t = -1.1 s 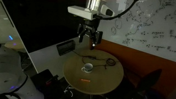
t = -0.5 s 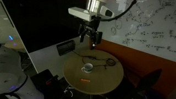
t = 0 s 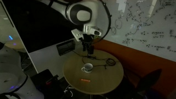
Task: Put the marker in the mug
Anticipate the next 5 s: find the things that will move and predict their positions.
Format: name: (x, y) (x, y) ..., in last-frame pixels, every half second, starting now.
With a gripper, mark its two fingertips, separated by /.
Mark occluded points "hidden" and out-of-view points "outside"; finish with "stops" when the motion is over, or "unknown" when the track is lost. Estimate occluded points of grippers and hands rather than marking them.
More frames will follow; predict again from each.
orange marker: (85, 80) (85, 80) (85, 80) (85, 80) (85, 80) (85, 80) (85, 80) (86, 81) (88, 79) (88, 73) (90, 67)
gripper: (89, 57)/(85, 51) (86, 68)/(85, 62) (87, 68)/(85, 62) (84, 76)/(84, 70) (87, 81)/(87, 75) (88, 83)/(89, 78) (88, 83)/(89, 80) (89, 82)/(89, 81) (92, 81)/(92, 80) (91, 73)/(92, 73) (92, 65)/(93, 64)

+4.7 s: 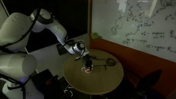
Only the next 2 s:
orange marker: (88, 70) (91, 65) (90, 66) (90, 67) (89, 68)
gripper: (91, 70)/(92, 69) (93, 64)/(94, 63) (91, 66)/(92, 65) (90, 66)/(93, 63) (89, 64)/(92, 61)

